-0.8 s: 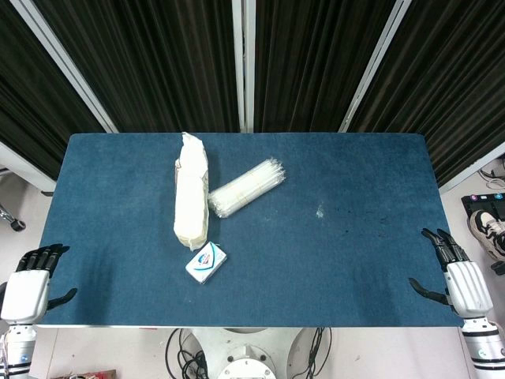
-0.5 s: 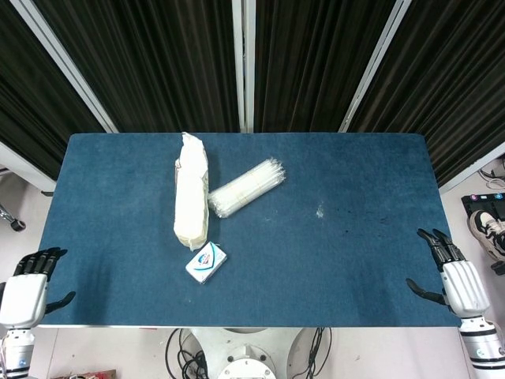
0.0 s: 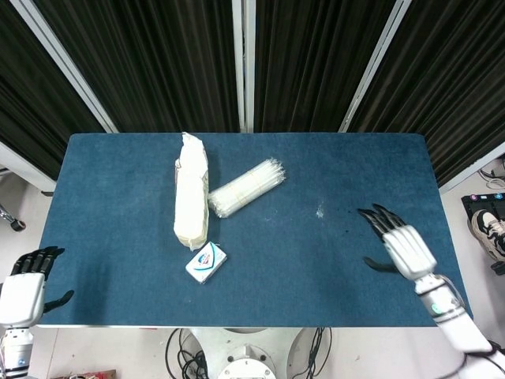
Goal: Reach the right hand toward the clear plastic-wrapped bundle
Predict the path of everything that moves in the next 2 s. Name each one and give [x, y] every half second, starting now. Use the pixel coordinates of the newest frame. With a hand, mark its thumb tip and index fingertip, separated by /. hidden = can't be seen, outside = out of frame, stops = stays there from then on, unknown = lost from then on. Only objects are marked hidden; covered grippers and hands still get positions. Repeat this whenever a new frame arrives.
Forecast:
clear plastic-wrapped bundle: [247, 188] [247, 188] [248, 190] [250, 183] [282, 214]
left robot hand: [73, 291]/[65, 249] [62, 291]/[50, 249] [49, 297]/[34, 255] [49, 296]/[34, 254] [60, 288]/[47, 246]
right robot hand: [364, 258]/[358, 212] [271, 216]/[239, 175] [249, 204]/[223, 173] [247, 194]/[227, 170] [284, 227]/[268, 196]

